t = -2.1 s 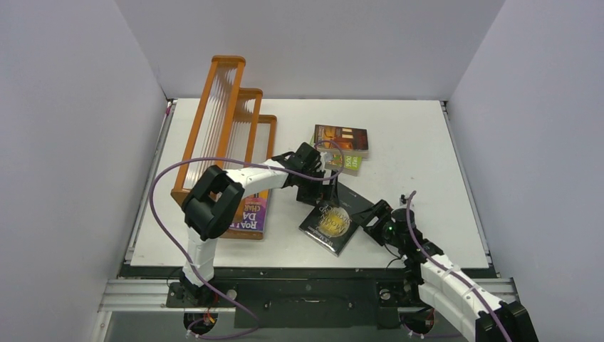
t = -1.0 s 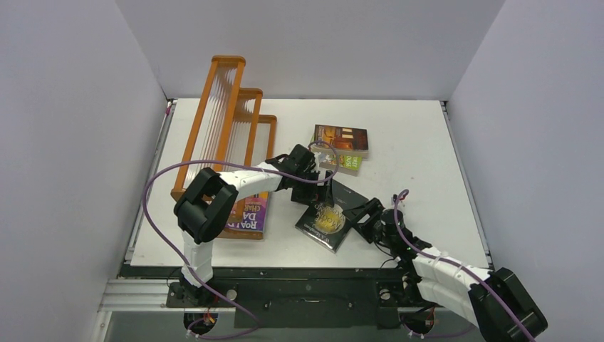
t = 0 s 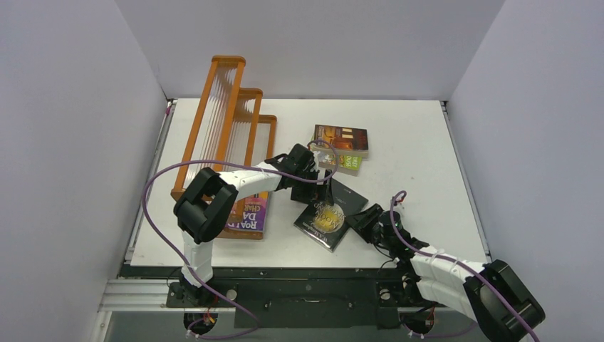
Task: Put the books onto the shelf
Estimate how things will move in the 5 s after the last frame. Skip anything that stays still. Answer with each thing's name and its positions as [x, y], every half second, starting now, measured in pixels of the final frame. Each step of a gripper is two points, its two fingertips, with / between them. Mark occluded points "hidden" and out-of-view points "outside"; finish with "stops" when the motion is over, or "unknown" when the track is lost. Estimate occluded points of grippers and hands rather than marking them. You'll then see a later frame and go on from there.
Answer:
black book with gold emblem: [331, 214] [332, 215] [332, 216] [328, 212] [328, 212] [327, 207] [331, 209] [338, 212] [342, 210] [345, 212] [313, 187]
robot's left gripper: [312, 203]/[333, 205] [311, 203]/[333, 204] [310, 198]/[334, 201] [307, 203]/[330, 205] [308, 200]/[330, 202] [307, 199]/[330, 202] [312, 203]/[334, 205] [316, 206]/[337, 208] [317, 208]/[338, 209] [321, 158]/[343, 165] [262, 122]/[287, 126]
robot's right gripper: [346, 218]/[351, 224] [345, 217]/[351, 224] [350, 218]/[360, 230] [339, 211]/[347, 222] [337, 216]/[344, 224] [337, 210]/[343, 216] [341, 215]/[346, 221] [341, 217]/[346, 224] [350, 212]/[352, 215] [352, 213]/[355, 216] [321, 186]/[324, 189]

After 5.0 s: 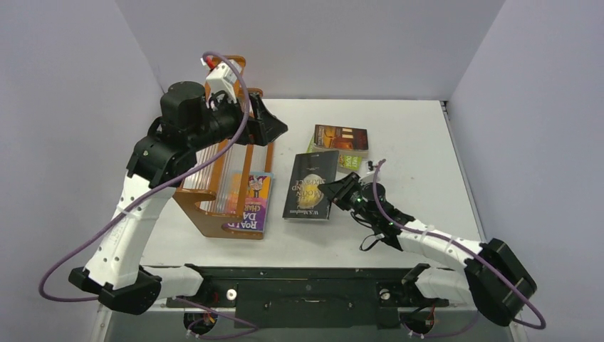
black book with gold emblem: [311, 185] [283, 177] [271, 183] [261, 187] [251, 190] [244, 193] [245, 195] stops
robot's left gripper: [260, 122]/[286, 126] [245, 123]/[272, 125] [243, 127]/[270, 128] [243, 131]/[270, 131] [241, 132]/[268, 133] [242, 134]/[269, 134] stops
robot's right gripper: [319, 186]/[322, 188] [292, 177]/[294, 179] [280, 183]/[282, 185] [263, 187]/[266, 190] [253, 191]/[255, 193] [251, 193]/[254, 195] [251, 195]/[258, 200] [252, 198]/[264, 204] [256, 199]/[269, 205] [267, 193]/[275, 196] [275, 199]/[276, 200]

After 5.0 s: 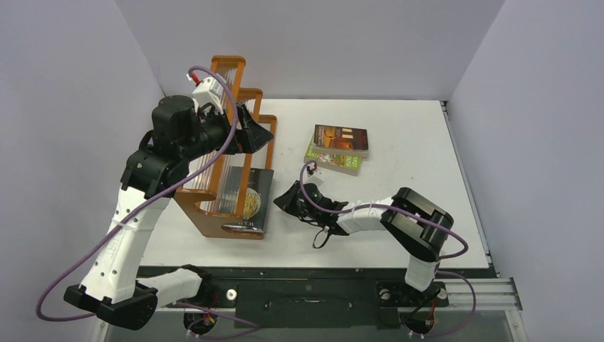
brown and orange book: [341, 140] [341, 140] [341, 140] [341, 140] [340, 139] [339, 139] [348, 156] [344, 187] [343, 193] [331, 200] [317, 204]
robot's left gripper: [246, 134]/[272, 134] [247, 134]/[273, 134] [247, 134]/[273, 134] [265, 147]/[290, 147] [275, 153]/[302, 155] [268, 154]/[294, 154] [291, 169]/[315, 170] [305, 189]/[330, 189] [303, 206]/[328, 204] [311, 202]/[334, 200] [299, 199]/[321, 195]
robot's right gripper: [275, 200]/[276, 201] [271, 200]/[272, 201] [271, 200]/[273, 201] [331, 166]/[343, 175] [374, 143]/[383, 159] [364, 145]/[365, 146] [373, 162]/[375, 164] [358, 200]/[373, 211] [371, 168]/[387, 180] [340, 181]/[352, 191] [325, 210]/[334, 217]

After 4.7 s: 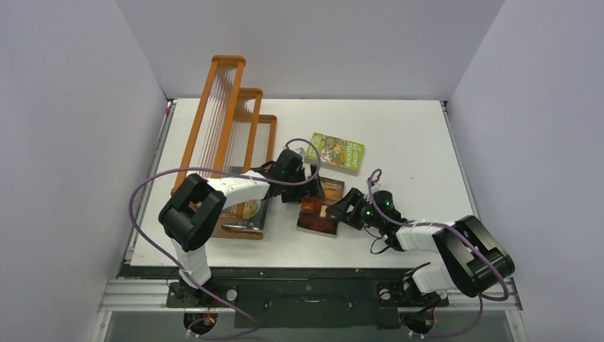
brown and orange book: [321, 206] [314, 202] [319, 202] [317, 197] [323, 192] [325, 187] [325, 184] [325, 183] [325, 183] [338, 187] [313, 186]
robot's left gripper: [301, 200]/[324, 196] [299, 198]/[319, 194] [313, 198]/[315, 198] [312, 193]/[314, 193] [319, 185]/[321, 185] [321, 183]/[323, 183] [321, 180]/[323, 179] [321, 179]/[322, 178] [321, 178]/[322, 178] [297, 141]/[317, 145] [231, 118]/[261, 121]
robot's right gripper: [327, 209]/[338, 216] [324, 203]/[332, 210] [329, 197]/[335, 208] [341, 195]/[352, 205] [346, 194]/[357, 202] [332, 197]/[340, 202] [330, 193]/[337, 198] [333, 190]/[338, 194] [333, 187]/[333, 188] [345, 189]/[346, 191] [319, 186]/[320, 187]

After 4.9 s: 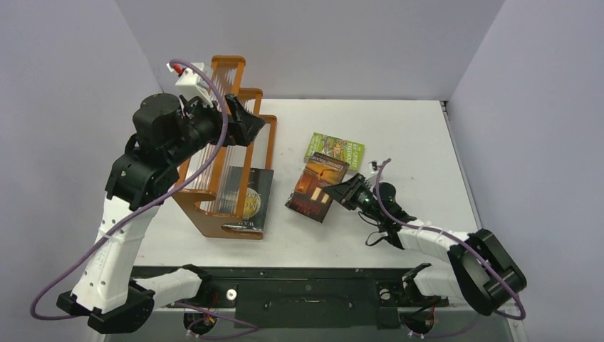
brown and orange book: [317, 187] [284, 180] [271, 193] [261, 195] [252, 195] [254, 198] [251, 198] stops
robot's left gripper: [233, 117]/[263, 120] [219, 127]/[250, 127] [218, 134]/[249, 134] [217, 137]/[248, 136] [216, 140]/[247, 139] stops
robot's right gripper: [324, 188]/[326, 190] [290, 175]/[291, 176] [278, 196]/[280, 198] [269, 193]/[271, 195] [260, 194]/[263, 196] [266, 197]/[278, 200] [271, 198]/[273, 198] [265, 198]/[267, 199] [277, 186]/[280, 187] [277, 185]/[280, 186] [272, 186]/[275, 187]

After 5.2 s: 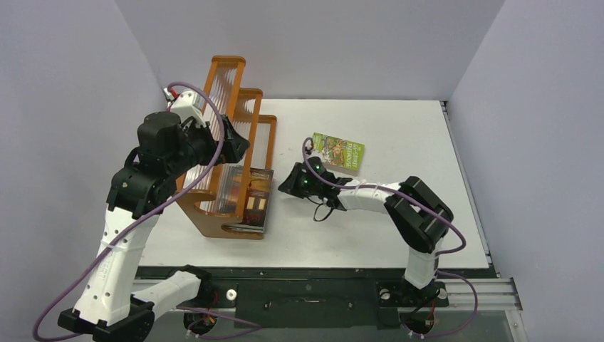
green book: [334, 154] [334, 154] [334, 154] [331, 160] [325, 171] [325, 174] [330, 178] [334, 186] [336, 195] stops
robot's left gripper: [218, 143]/[248, 142] [267, 162]/[294, 168] [282, 176]/[310, 182] [286, 185]/[313, 188] [301, 194]/[327, 194] [301, 177]/[322, 174] [316, 170]/[318, 170] [318, 188]/[319, 188] [322, 189]/[324, 189] [321, 190]/[322, 190] [312, 185]/[330, 183]
robot's right gripper: [280, 186]/[283, 187] [349, 158]/[362, 166] [346, 118]/[358, 126] [333, 154]/[345, 161] [343, 197]/[355, 204] [357, 195]/[369, 203] [360, 198]/[372, 207] [369, 195]/[380, 205] [352, 205]/[359, 216] [341, 200]/[342, 208] [343, 197]/[343, 201]

